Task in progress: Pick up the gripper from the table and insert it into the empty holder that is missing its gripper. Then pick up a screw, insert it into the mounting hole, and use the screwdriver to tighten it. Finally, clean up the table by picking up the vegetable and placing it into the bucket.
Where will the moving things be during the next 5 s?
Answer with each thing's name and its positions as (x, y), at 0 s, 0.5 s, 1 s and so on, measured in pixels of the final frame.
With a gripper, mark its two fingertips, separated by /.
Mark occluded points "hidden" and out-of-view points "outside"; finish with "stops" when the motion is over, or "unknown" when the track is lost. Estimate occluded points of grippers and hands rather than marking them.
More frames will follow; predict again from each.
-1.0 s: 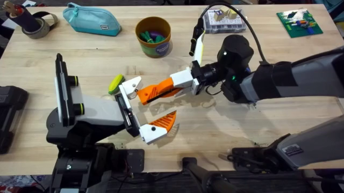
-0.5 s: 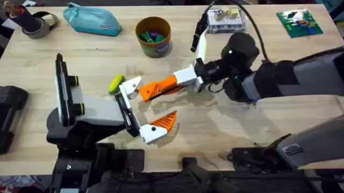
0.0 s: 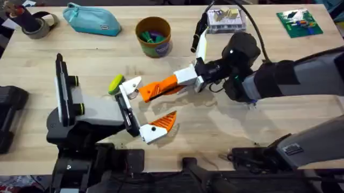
orange gripper finger: (153, 91) (152, 90) (151, 89) (150, 88) (148, 88) (145, 87) stops
right gripper: (158, 89)/(161, 94) (156, 88)/(159, 94) (155, 87)/(158, 93) (153, 87)/(156, 92) (151, 87)/(154, 92) (147, 85)/(150, 91) (143, 84)/(146, 90) (141, 82)/(146, 92) (140, 80)/(147, 94) (139, 78)/(148, 95) (175, 55)/(180, 70)

